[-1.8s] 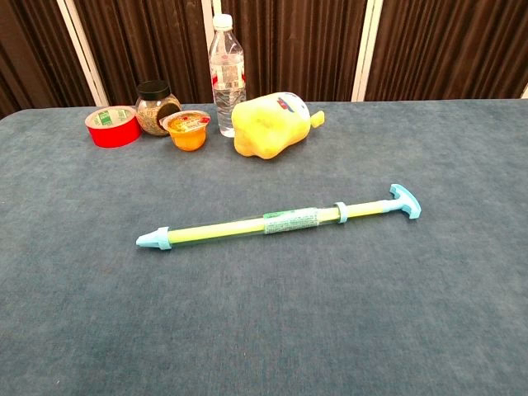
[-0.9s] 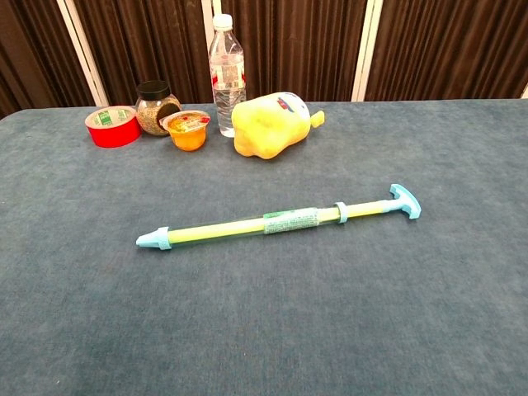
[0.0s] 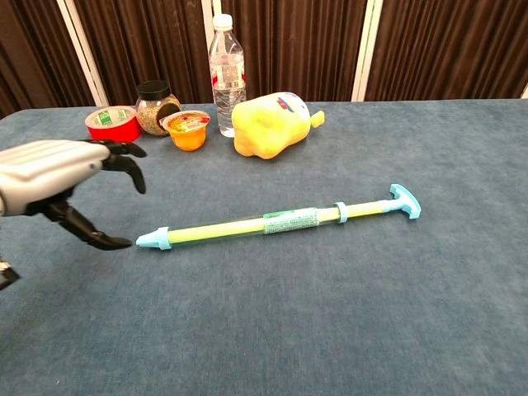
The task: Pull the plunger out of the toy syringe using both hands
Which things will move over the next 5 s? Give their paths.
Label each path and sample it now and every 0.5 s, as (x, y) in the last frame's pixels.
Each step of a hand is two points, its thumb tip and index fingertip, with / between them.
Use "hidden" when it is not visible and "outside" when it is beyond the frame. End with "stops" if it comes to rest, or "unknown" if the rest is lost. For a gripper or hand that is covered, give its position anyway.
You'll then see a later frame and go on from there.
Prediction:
blue and green toy syringe: (280, 221) (280, 221) (280, 221) (270, 217) (286, 232) (311, 251) (321, 257) (327, 258) (332, 248) (341, 242) (344, 242)
left robot hand: (130, 243)/(143, 192) (175, 246)/(177, 206) (193, 251)/(187, 221) (197, 258)/(181, 236) (213, 276)/(193, 252) (223, 285)/(206, 255) (226, 282)/(211, 249) (230, 279)/(215, 248) (237, 266)/(223, 236) (250, 258)/(234, 227) (254, 255)/(238, 224)
right robot hand: outside outside outside outside outside outside outside (526, 272)/(513, 209) (490, 276)/(481, 217) (467, 270)/(463, 223) (458, 266)/(459, 231)

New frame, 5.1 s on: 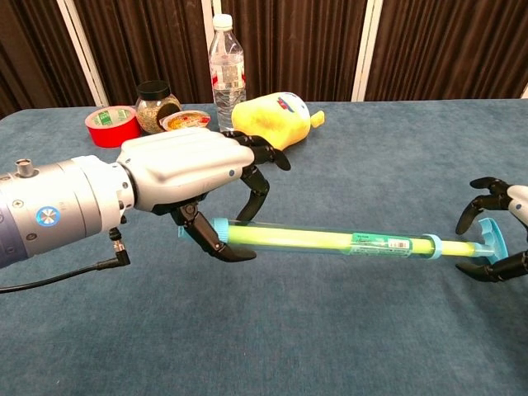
blue and green toy syringe: (345, 242) (347, 238) (348, 234) (348, 223) (355, 192) (362, 179) (366, 174) (371, 171) (373, 166) (370, 223) (369, 243)
left robot hand: (255, 255)/(238, 224) (260, 248)/(243, 216) (259, 242)/(243, 210) (248, 228)/(233, 197) (225, 202)/(210, 171) (202, 197)/(187, 168) (186, 199)/(172, 172) (175, 202)/(160, 176) (165, 202)/(150, 176) (147, 222)/(187, 141) (73, 252)/(125, 146)
right robot hand: (456, 266)/(458, 233) (456, 261)/(461, 237) (456, 257)/(465, 243) (465, 246)/(475, 236) (500, 211)/(509, 201) outside outside outside outside outside outside

